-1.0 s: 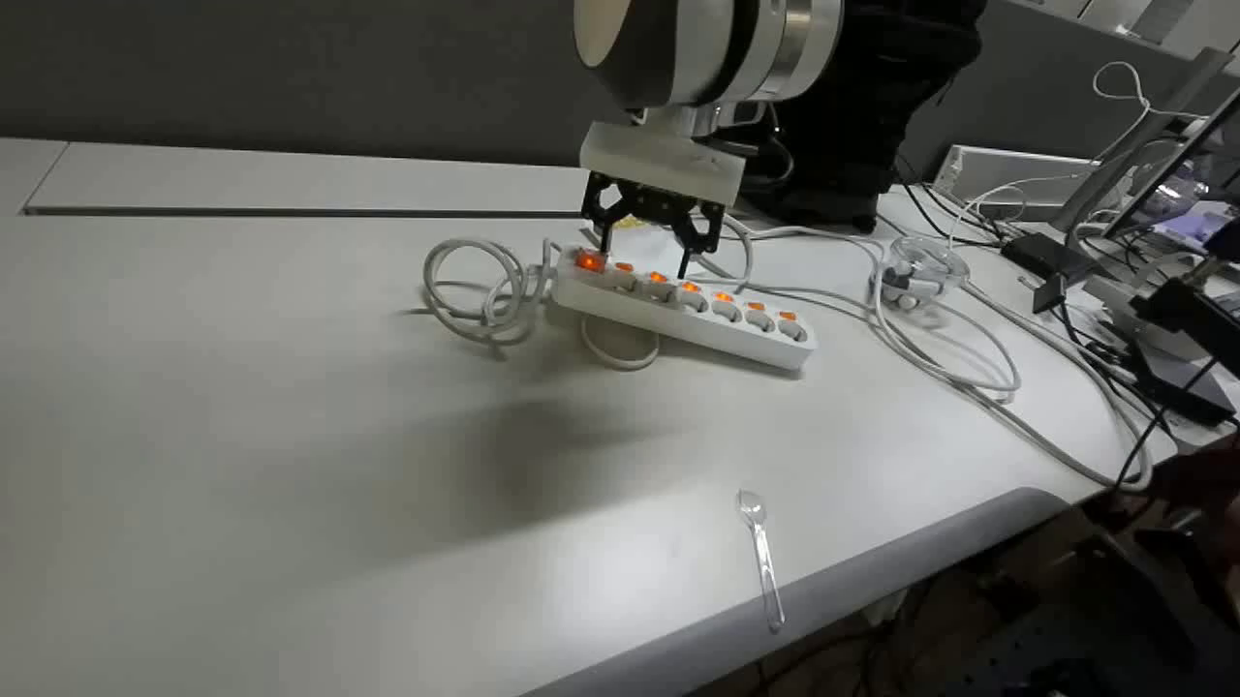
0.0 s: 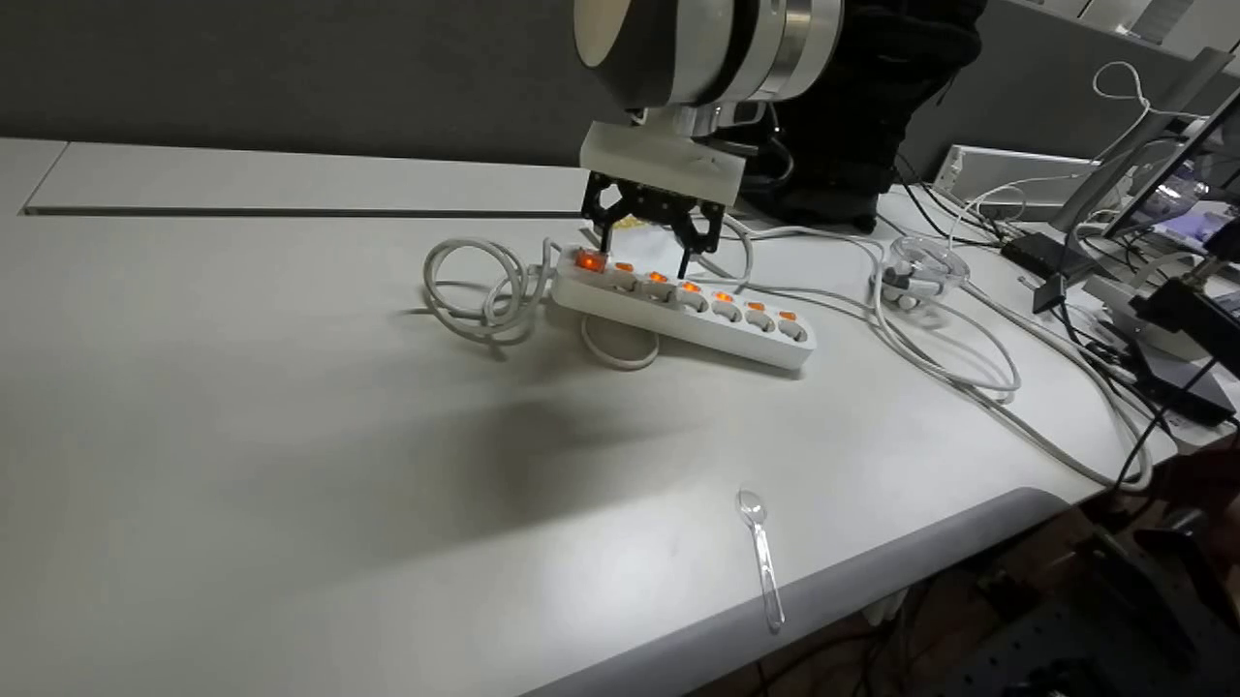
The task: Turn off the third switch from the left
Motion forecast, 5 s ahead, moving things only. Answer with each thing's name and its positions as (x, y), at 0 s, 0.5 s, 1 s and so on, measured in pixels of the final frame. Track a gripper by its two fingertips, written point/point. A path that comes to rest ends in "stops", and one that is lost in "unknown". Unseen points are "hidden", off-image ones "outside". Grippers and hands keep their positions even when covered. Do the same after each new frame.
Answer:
gripper: (678, 275)/(608, 256) (675, 272)/(604, 254) (650, 249)/(598, 232) (653, 254)/(639, 248) (662, 254)/(661, 254) (658, 260)/(657, 260) stops

